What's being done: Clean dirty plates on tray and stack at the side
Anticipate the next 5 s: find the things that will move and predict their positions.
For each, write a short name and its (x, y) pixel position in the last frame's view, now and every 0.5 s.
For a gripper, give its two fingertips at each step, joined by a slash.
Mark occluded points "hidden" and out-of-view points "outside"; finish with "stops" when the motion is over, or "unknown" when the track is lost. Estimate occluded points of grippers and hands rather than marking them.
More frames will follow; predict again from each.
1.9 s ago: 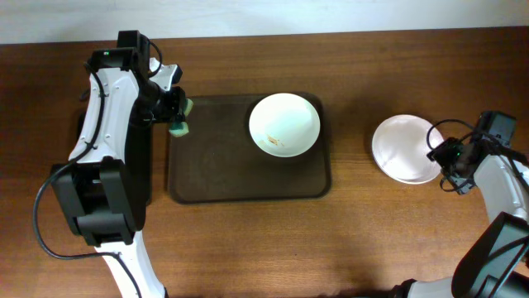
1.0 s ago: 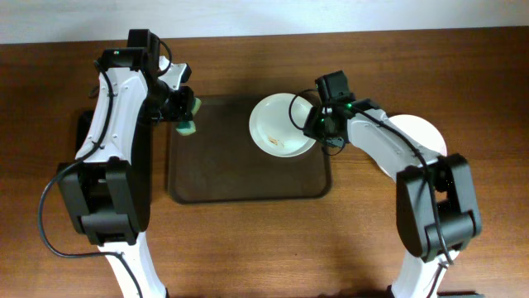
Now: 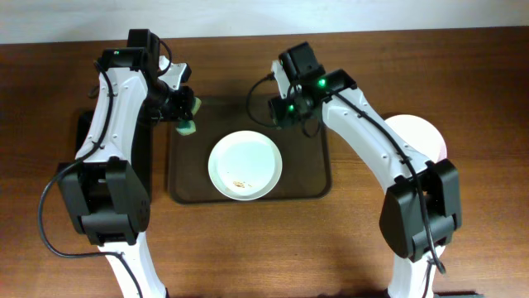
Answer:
white plate with orange stain: (245, 165) (240, 164) (237, 161) (243, 154) (245, 151) (246, 148) (244, 144) (242, 142) (241, 143) (241, 144) (241, 147)
green and yellow sponge: (188, 117) (188, 117) (188, 117) (188, 117) (188, 117) (196, 120) (218, 127) (233, 131) (229, 124) (226, 124) (226, 150)
robot's left gripper: (191, 117)/(191, 117) (191, 117)/(191, 117) (191, 117)/(191, 117) (191, 116)/(191, 116) (191, 116)/(191, 116) (203, 116)/(203, 116) (228, 142)/(228, 142) (240, 124)/(240, 124) (231, 142)/(231, 142) (232, 117)/(232, 117) (233, 163)/(233, 163)
robot's right gripper: (271, 116)/(286, 110) (259, 146)/(267, 139) (268, 148)/(268, 148) (275, 150)/(282, 150) (276, 139)/(282, 139) (276, 144)/(276, 144) stops

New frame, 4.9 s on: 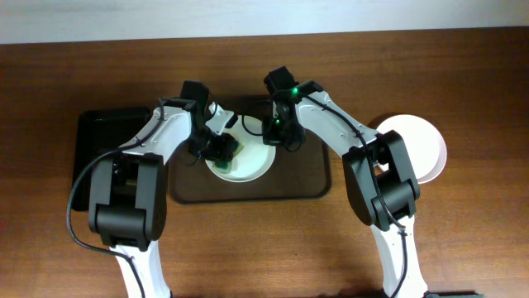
white plate with orange stain: (241, 148) (241, 143) (241, 141) (241, 141) (241, 141) (241, 140) (241, 139) (241, 137) (240, 139) (238, 147) (237, 144)
green and yellow sponge: (226, 153) (224, 135) (230, 141) (225, 131) (229, 132) (231, 133) (236, 131) (240, 130) (238, 135) (227, 151) (220, 139)
robot's left gripper: (231, 157)/(231, 157) (228, 125)/(228, 125) (236, 141)/(236, 141) (224, 130)/(232, 131) (219, 135)/(233, 136) (229, 138)/(229, 138) (230, 137)/(230, 137) (228, 139)/(228, 139) (234, 127)/(234, 127) (220, 159)/(220, 159) (223, 124)/(223, 124)

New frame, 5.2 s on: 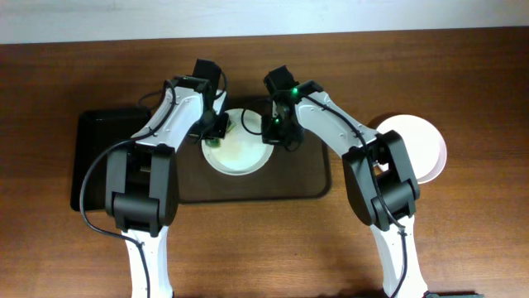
white plate with orange stain: (237, 142) (260, 146) (278, 148) (281, 137) (284, 127) (281, 130) (276, 134) (272, 135) (270, 136) stops
green and yellow sponge: (217, 131) (216, 117) (214, 105) (211, 103) (209, 100) (207, 98) (221, 112) (236, 126) (250, 132) (262, 126) (244, 127)
robot's left gripper: (213, 137)/(213, 137) (216, 112)/(216, 112) (212, 110)/(212, 110) (209, 112)/(209, 112) (205, 105)/(205, 105) (205, 103)/(205, 103) (268, 124)/(268, 124) (259, 146)/(259, 146) (230, 111)/(230, 111) (265, 122)/(265, 122) (218, 131)/(218, 131)
robot's right gripper: (272, 143)/(272, 143) (280, 146)/(280, 146) (299, 146)/(299, 146) (306, 148)/(306, 148) (308, 109)/(308, 109) (305, 126)/(305, 126) (302, 130)/(302, 130) stops

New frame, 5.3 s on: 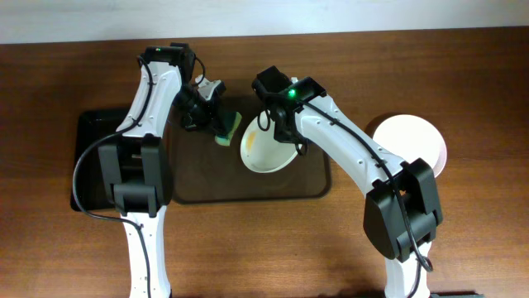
white plate with orange stain: (270, 140) (267, 141) (264, 143) (274, 140) (295, 120) (294, 97) (291, 107) (296, 106) (297, 106) (293, 107) (287, 112)
green and yellow sponge: (228, 128) (239, 137) (231, 138) (220, 124) (223, 114) (224, 109) (230, 110) (251, 117) (251, 131) (242, 140) (231, 132)
robot's left gripper: (225, 132)/(225, 132) (244, 135)/(244, 135) (226, 147)/(226, 147) (226, 133)/(226, 133) (220, 116)/(220, 116) (220, 114)/(220, 114) (233, 118)/(233, 118) (268, 123)/(268, 123) (268, 147)/(268, 147) (241, 143)/(241, 143) (227, 137)/(227, 137)
robot's right gripper: (304, 134)/(304, 134) (300, 134)/(301, 134) (292, 138)/(292, 138) (300, 143)/(301, 143) (326, 109)/(326, 109) (305, 98)/(305, 98) (312, 108)/(312, 108) (314, 107)/(314, 107) (315, 104)/(316, 104) (313, 106)/(314, 106) (303, 99)/(303, 99)

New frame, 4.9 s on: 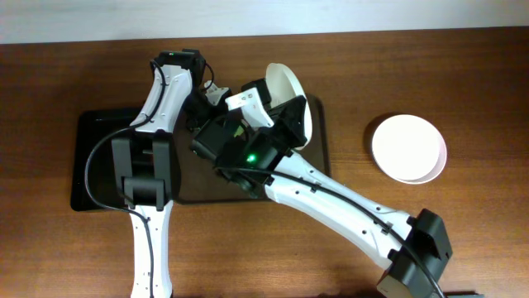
white plate with orange stain: (288, 106) (283, 137) (369, 135) (405, 140) (407, 145) stops
green and yellow sponge: (231, 132) (231, 132) (231, 132) (231, 132) (225, 114) (176, 114) (117, 145) (127, 163) stops
robot's left gripper: (227, 137)/(227, 137) (227, 136)/(227, 136) (227, 135)/(227, 135) (227, 135)/(227, 135) (227, 137)/(227, 137) (165, 109)/(165, 109) (123, 158)/(127, 157) (85, 124)/(128, 107) (79, 120)/(123, 101) stops
robot's right gripper: (303, 99)/(303, 99) (311, 116)/(311, 116) (440, 122)/(440, 122) (440, 157)/(441, 157) (430, 159)/(457, 175) (374, 112)/(406, 123) (350, 112)/(382, 119) (360, 104)/(397, 108) (409, 118)/(468, 122) (411, 134)/(465, 136) (382, 171)/(427, 169)

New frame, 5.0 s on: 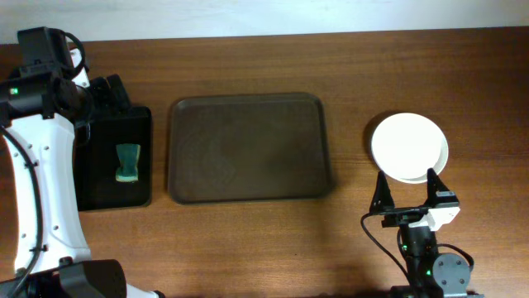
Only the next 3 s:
robot's left gripper: (80, 120)/(124, 102) (80, 120)/(124, 102) (80, 131)/(127, 113) (117, 181)/(162, 175) (126, 190)/(172, 189) stops
robot's right gripper: (382, 171)/(427, 169) (373, 179)/(414, 178) stops

